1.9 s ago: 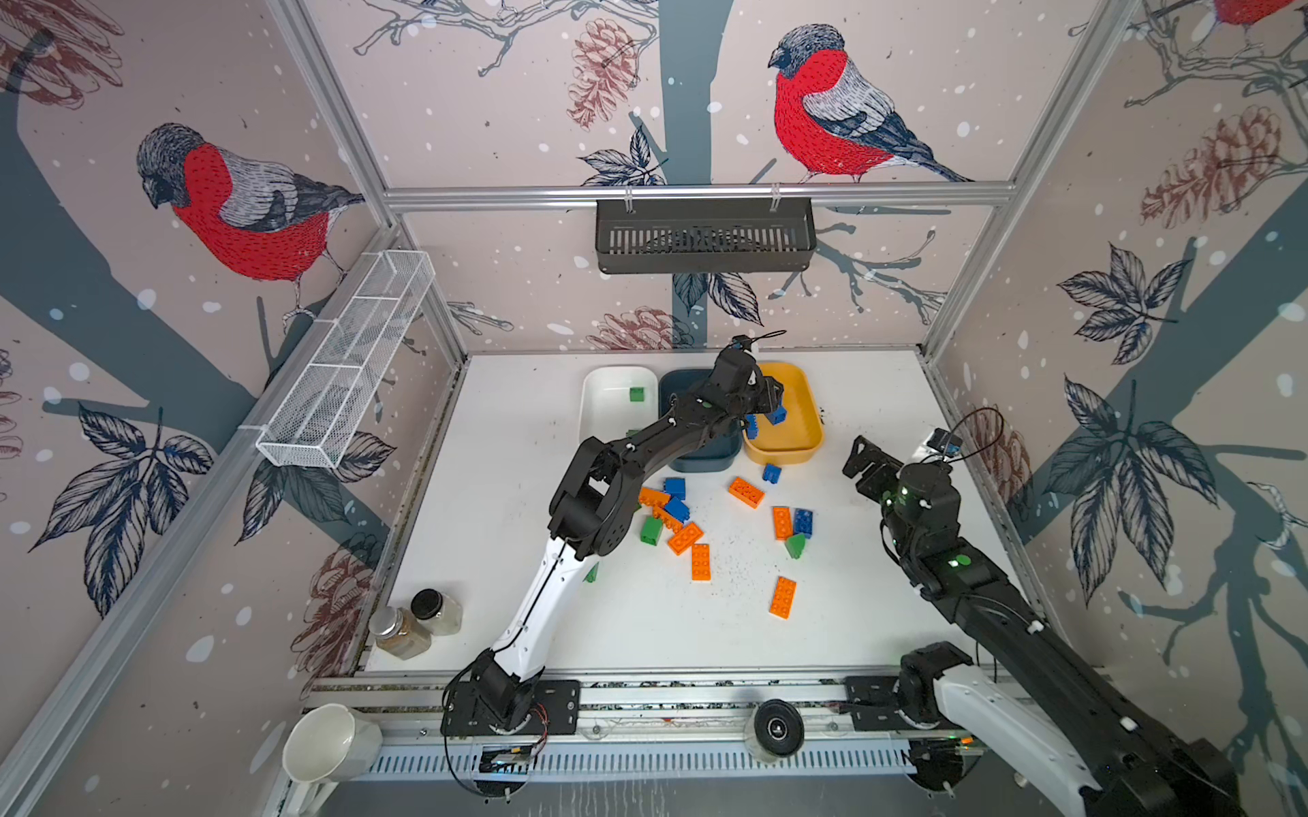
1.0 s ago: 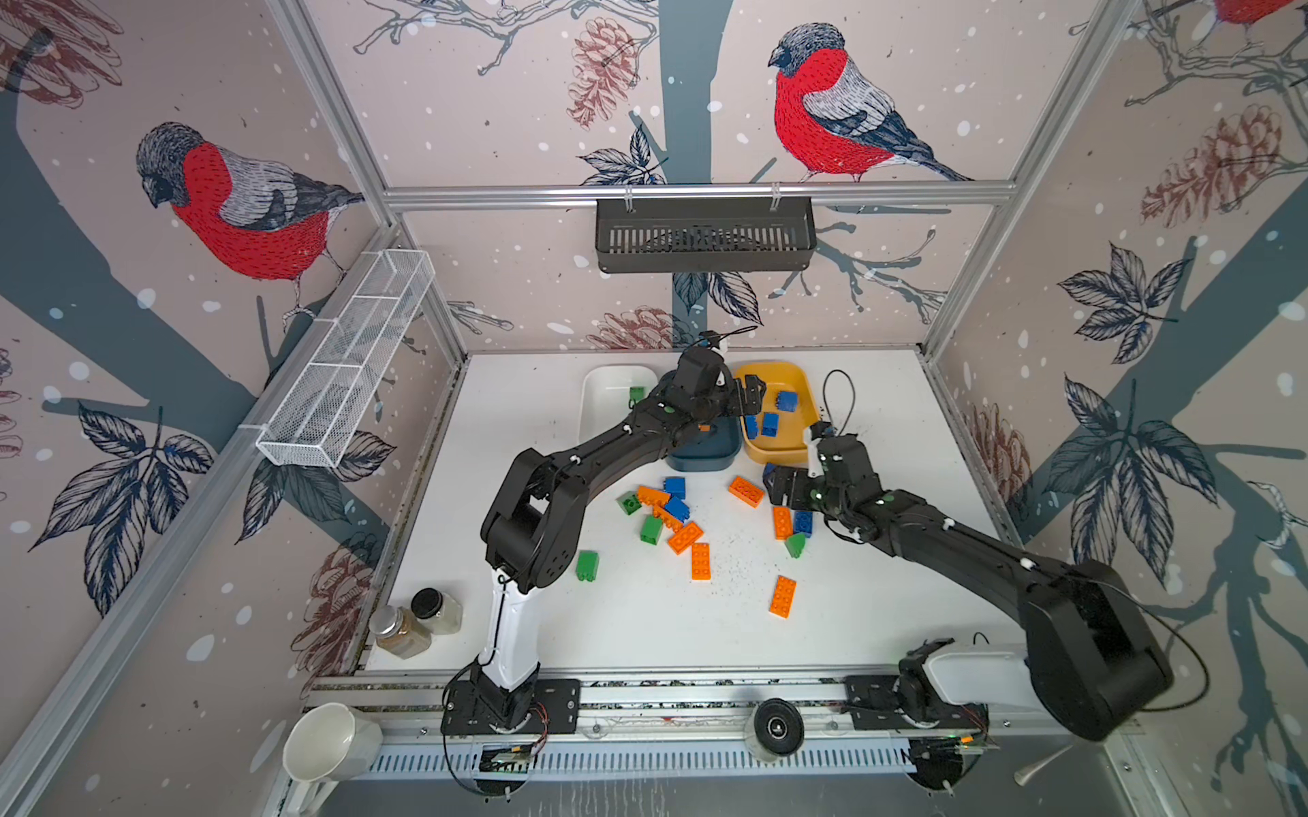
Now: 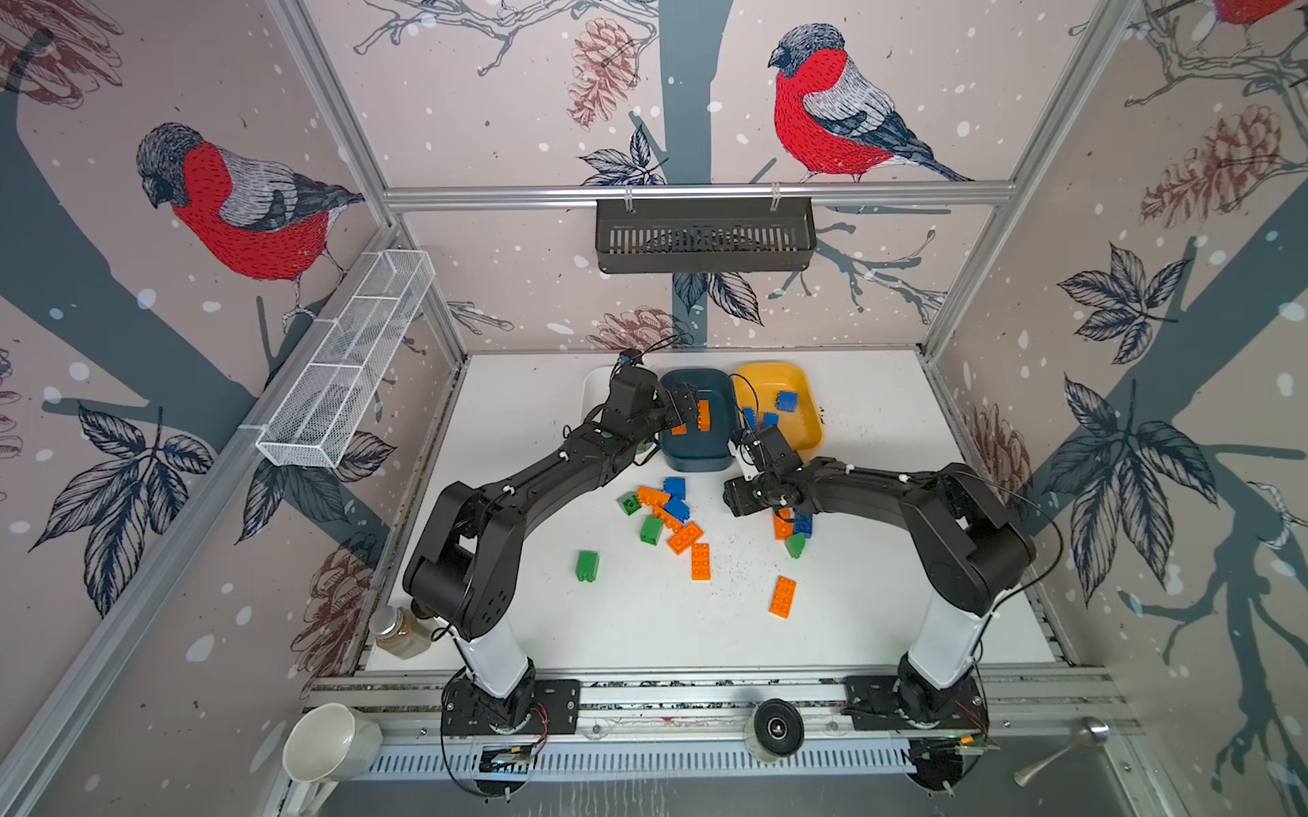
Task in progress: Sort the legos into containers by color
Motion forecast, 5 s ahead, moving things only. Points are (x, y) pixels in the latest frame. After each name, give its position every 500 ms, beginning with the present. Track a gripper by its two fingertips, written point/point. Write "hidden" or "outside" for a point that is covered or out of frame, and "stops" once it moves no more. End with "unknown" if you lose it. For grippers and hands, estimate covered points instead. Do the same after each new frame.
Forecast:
orange lego brick: (746, 490) (746, 490) (743, 465) (720, 421) (711, 421) (711, 410) stops
left gripper: (681, 425)/(693, 402) (675, 427)/(687, 404) (671, 428)/(683, 406) (658, 440)/(671, 417) (648, 458)/(658, 435) (650, 474)/(662, 451) (630, 506)/(648, 491) (626, 512)/(642, 500) (629, 508)/(643, 498) (631, 490)/(646, 480) (628, 443)/(644, 433)
right gripper: (728, 486)/(738, 513) (738, 488)/(747, 514) (737, 470)/(745, 496) (717, 425)/(723, 451) (706, 406)/(710, 425) (711, 446)/(718, 472) (701, 467)/(711, 494) (704, 467)/(712, 493) (704, 472)/(713, 500) (698, 492)/(711, 520) (693, 536)/(711, 561)

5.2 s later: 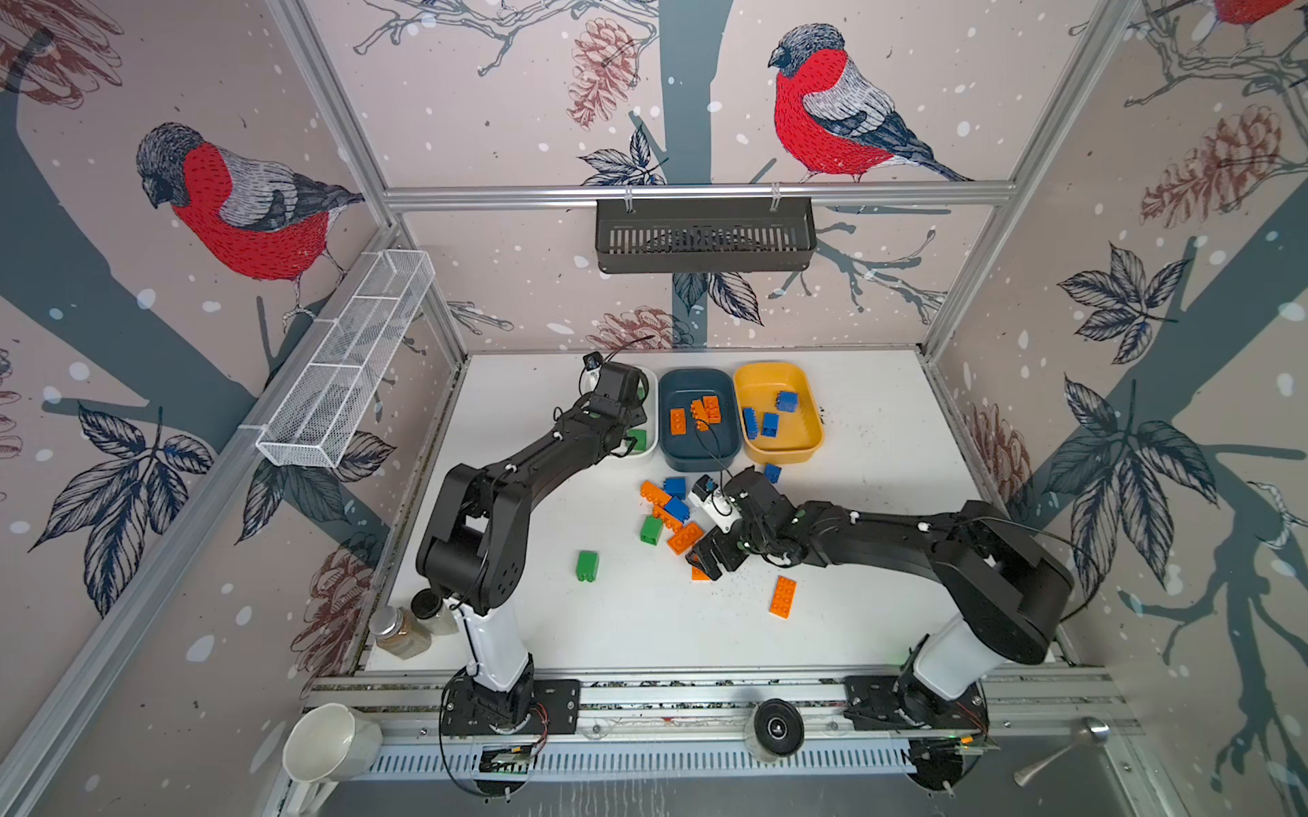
orange lego brick: (701, 560) hidden hidden hidden (726, 447) (719, 438) stops
left gripper: (627, 425)/(644, 415) (625, 420)/(646, 407) (625, 424)/(651, 410) (627, 428)/(652, 414) (627, 438)/(650, 423) (625, 445)/(648, 430) (628, 448)/(651, 433) (638, 449)/(661, 434) stops
right gripper: (691, 554)/(711, 578) (693, 563)/(713, 586) (698, 562)/(715, 584) (717, 549)/(731, 572) (724, 483)/(734, 508) (712, 430)/(720, 455) (711, 425)/(719, 448) (732, 461)/(739, 486) (752, 495)/(758, 521) (753, 503)/(762, 529) (753, 509)/(765, 533)

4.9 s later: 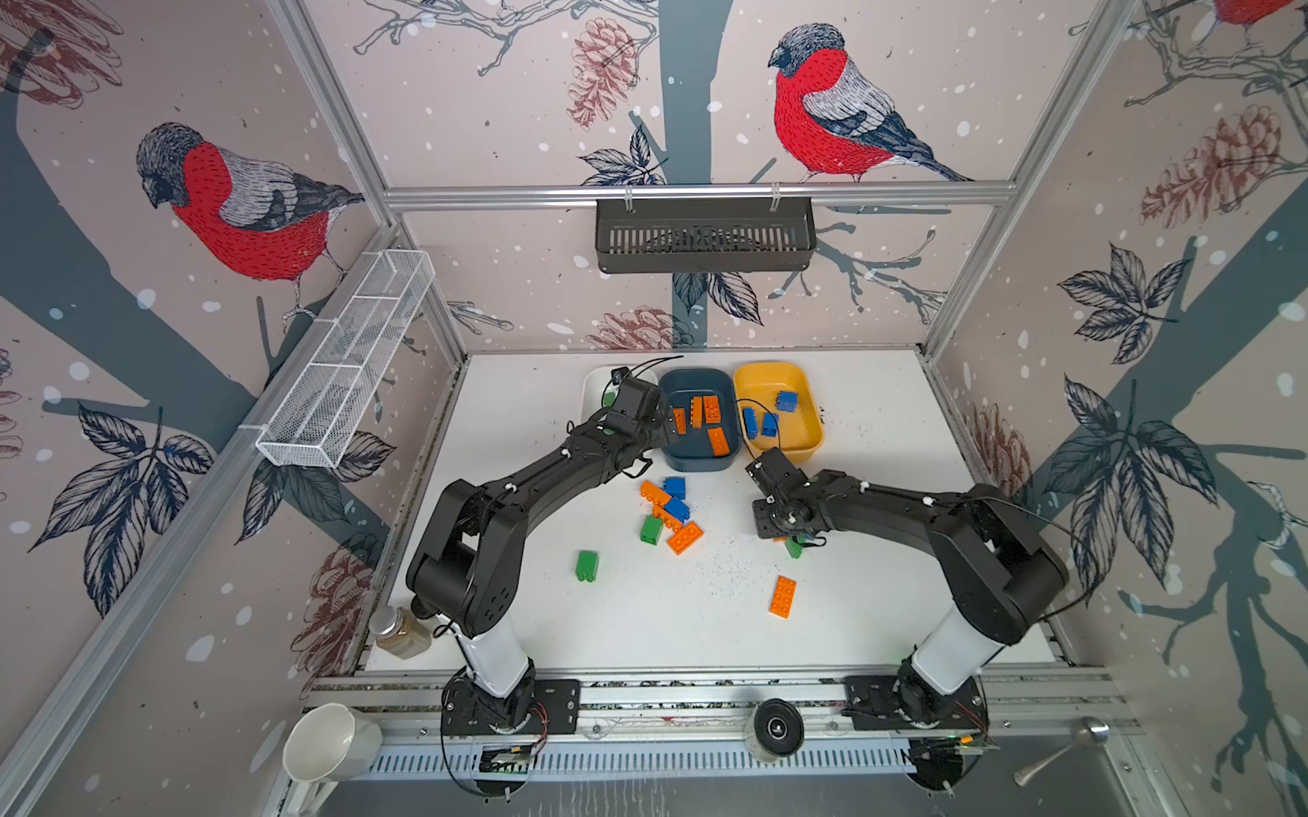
orange lego brick: (781, 521) hidden hidden hidden hidden (697, 447) stops
blue lego brick: (679, 509) (679, 509) (679, 509) (679, 509) (679, 509) (679, 509) (679, 509) (679, 509) hidden hidden (771, 425)
left gripper: (646, 449)/(668, 435) (640, 451)/(662, 437) (637, 462)/(659, 448) (636, 474)/(658, 460) (636, 478)/(658, 464) (632, 480)/(654, 466) (632, 480)/(654, 466) (633, 482)/(656, 467) (636, 486)/(658, 472) (639, 494)/(660, 478) (646, 511)/(660, 488)
right gripper: (756, 511)/(768, 535) (746, 504)/(756, 529) (721, 465)/(730, 488) (689, 415)/(695, 435) (685, 460)/(697, 482) (672, 500)/(689, 525) (669, 501)/(685, 524) (677, 512)/(692, 535) (693, 509)/(706, 531) (717, 491)/(728, 513) (768, 431)/(773, 455)

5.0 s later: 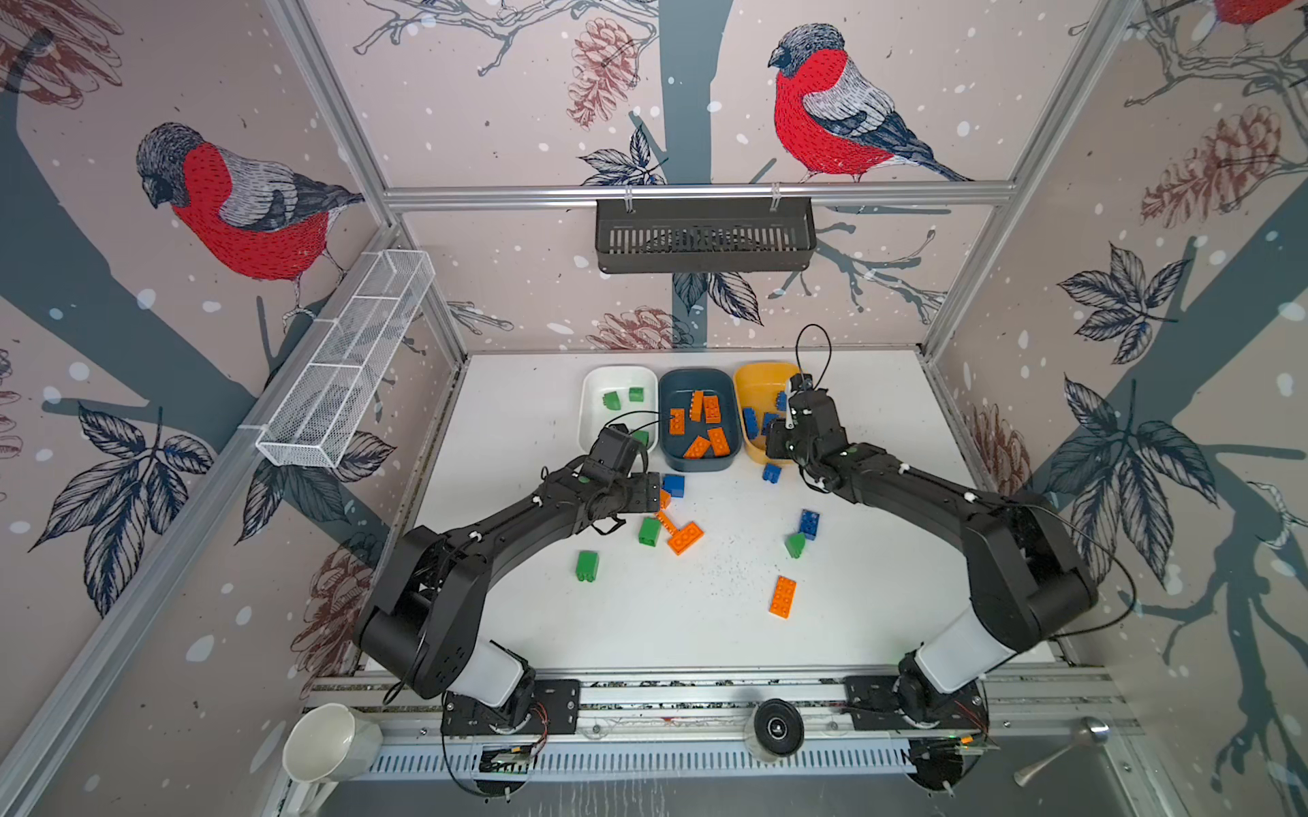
green lego brick: (648, 531) (648, 531) hidden hidden hidden hidden hidden (630, 425) hidden hidden hidden
left gripper: (646, 511)/(660, 488) (644, 537)/(659, 515) (646, 551)/(662, 534) (648, 539)/(662, 527) (648, 496)/(662, 484) (627, 433)/(642, 421) (624, 417)/(643, 405) (640, 423)/(662, 404) (650, 440)/(671, 423) (660, 458)/(681, 442) (662, 462)/(683, 445)
right gripper: (768, 431)/(773, 455) (766, 408)/(770, 431) (767, 400)/(768, 428) (782, 414)/(780, 443) (811, 423)/(805, 451) (813, 423)/(809, 454) (807, 421)/(805, 453) (797, 427)/(797, 462) (784, 446)/(787, 480) (771, 466)/(777, 499) (760, 468)/(763, 494)

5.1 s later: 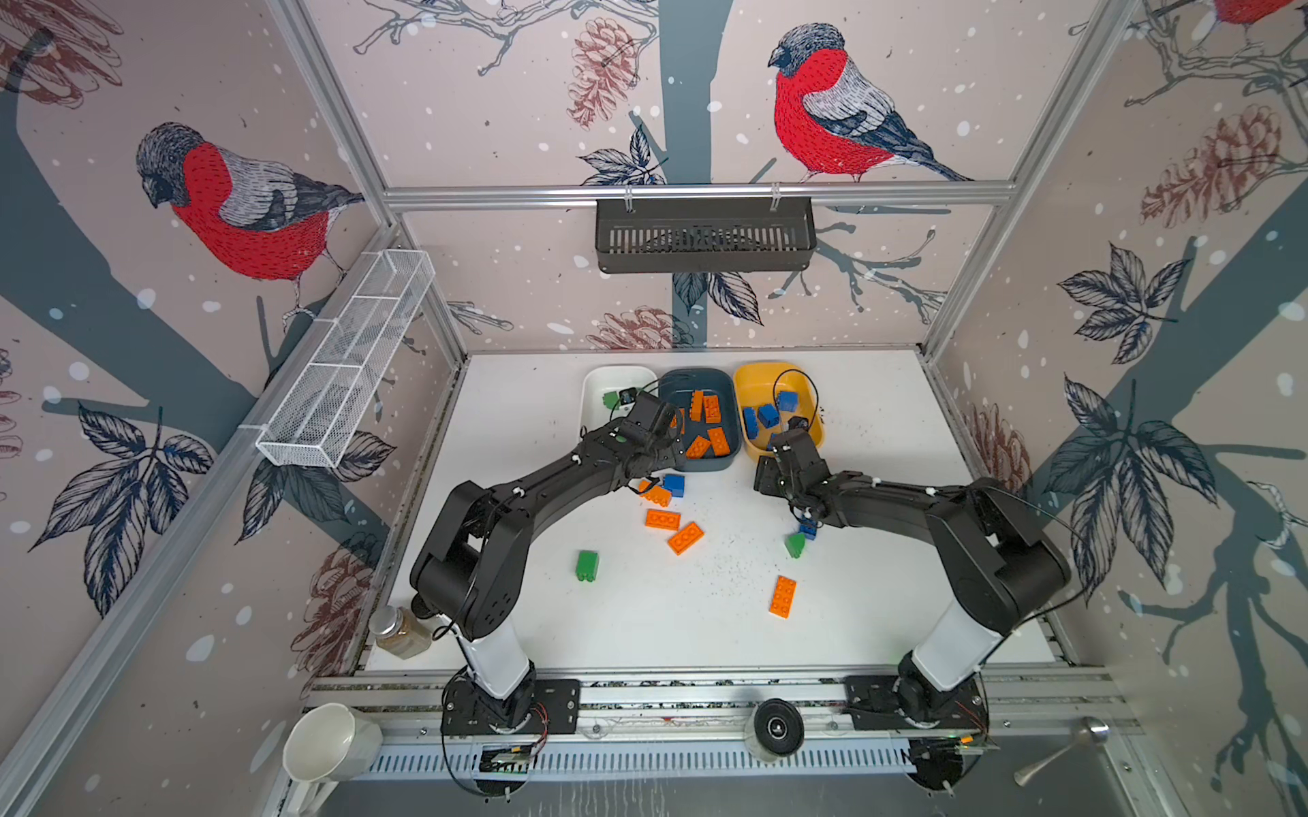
left gripper: (662, 462)/(683, 445) (660, 464)/(681, 447) (660, 466)/(681, 449) (662, 471)/(682, 455) (666, 479)/(687, 463) (665, 492)/(689, 478) (659, 502)/(684, 489) (658, 506)/(679, 494) (661, 503)/(678, 493) (673, 479)/(689, 468) (686, 442)/(702, 432)
right gripper: (758, 468)/(760, 492) (758, 474)/(760, 494) (768, 480)/(771, 502) (777, 457)/(779, 482) (779, 422)/(779, 446) (772, 410)/(772, 436) (772, 406)/(770, 435) (778, 409)/(774, 438) (781, 409)/(777, 439) stops

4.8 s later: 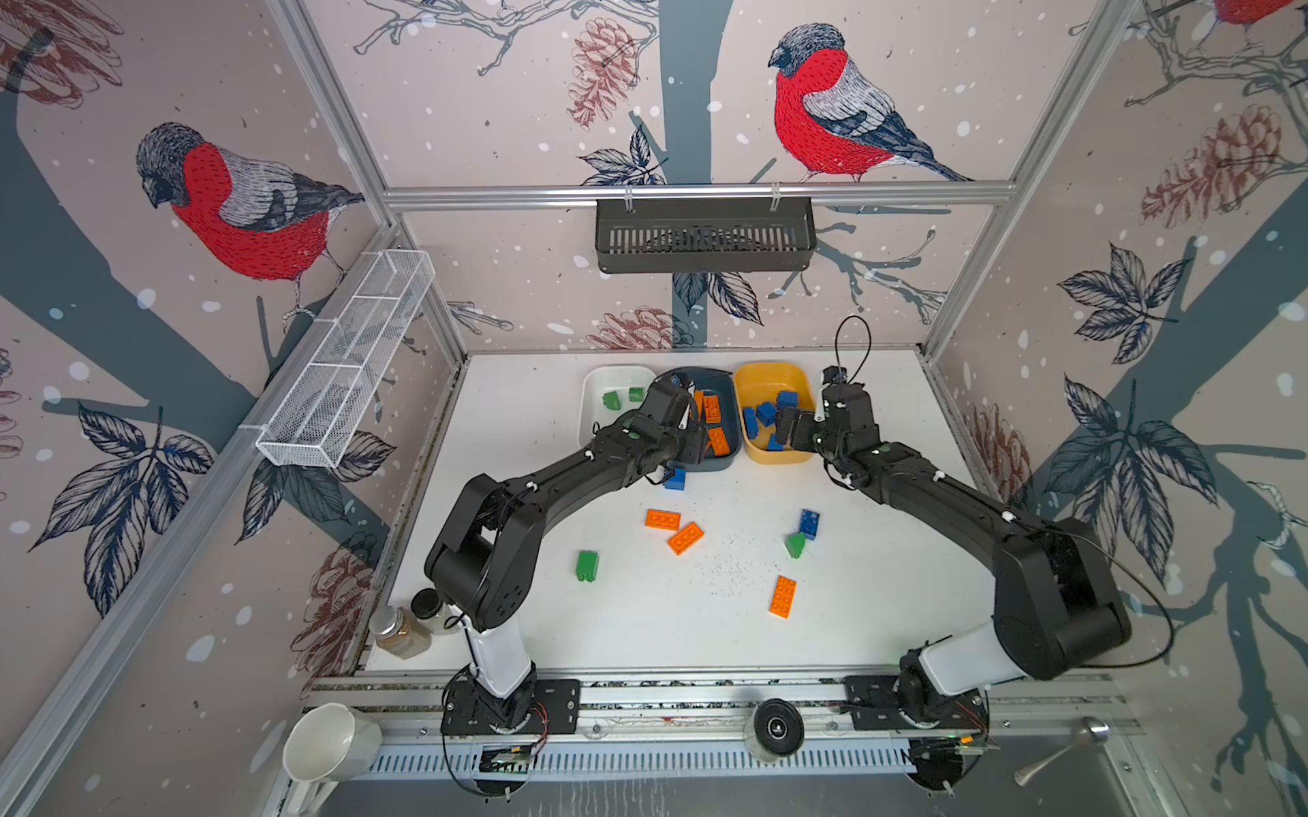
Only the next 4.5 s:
orange lego brick: (662, 519) (662, 519) (662, 519) (662, 519) hidden hidden hidden hidden hidden (707, 435)
left gripper: (683, 458)/(699, 447) (689, 424)/(705, 415) (695, 413)/(721, 402) (703, 447)/(728, 433) (666, 525)/(691, 511) (666, 525)/(683, 517) (669, 517)/(686, 509) (690, 471)/(706, 462) (702, 445)/(721, 434) (709, 430)/(731, 418)
right gripper: (785, 411)/(781, 441) (793, 417)/(789, 448) (799, 429)/(797, 466) (801, 437)/(797, 472) (793, 435)/(787, 468) (789, 435)/(783, 468) (787, 435)/(781, 468) (787, 437)/(782, 469) (788, 450)/(785, 482) (789, 467)/(789, 499)

